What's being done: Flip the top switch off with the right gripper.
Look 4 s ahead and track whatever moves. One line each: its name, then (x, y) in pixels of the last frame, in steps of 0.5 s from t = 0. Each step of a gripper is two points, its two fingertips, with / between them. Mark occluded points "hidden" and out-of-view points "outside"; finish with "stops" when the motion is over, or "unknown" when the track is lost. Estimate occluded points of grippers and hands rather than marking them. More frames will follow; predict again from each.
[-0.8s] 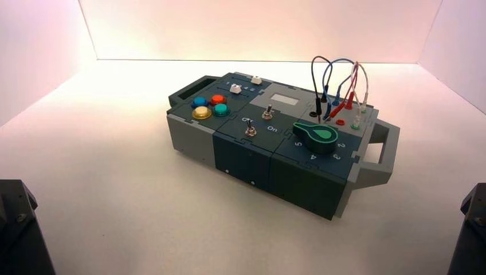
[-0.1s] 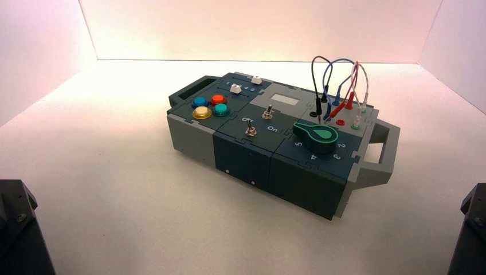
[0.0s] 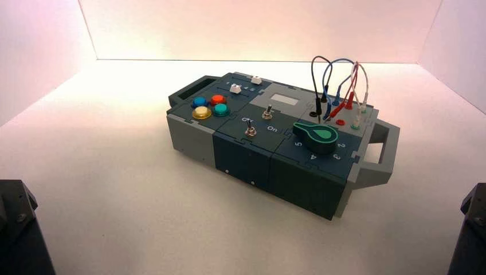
robot's left gripper: outside (179, 41)/(179, 41) (194, 79)/(194, 79) (199, 94)/(199, 94) (201, 96)/(201, 96) stops
robot's right gripper: outside outside outside (367, 29)/(367, 29) (322, 64)/(322, 64) (290, 93)/(290, 93) (278, 106)/(279, 106) (274, 114)/(274, 113) (267, 109)/(267, 109)

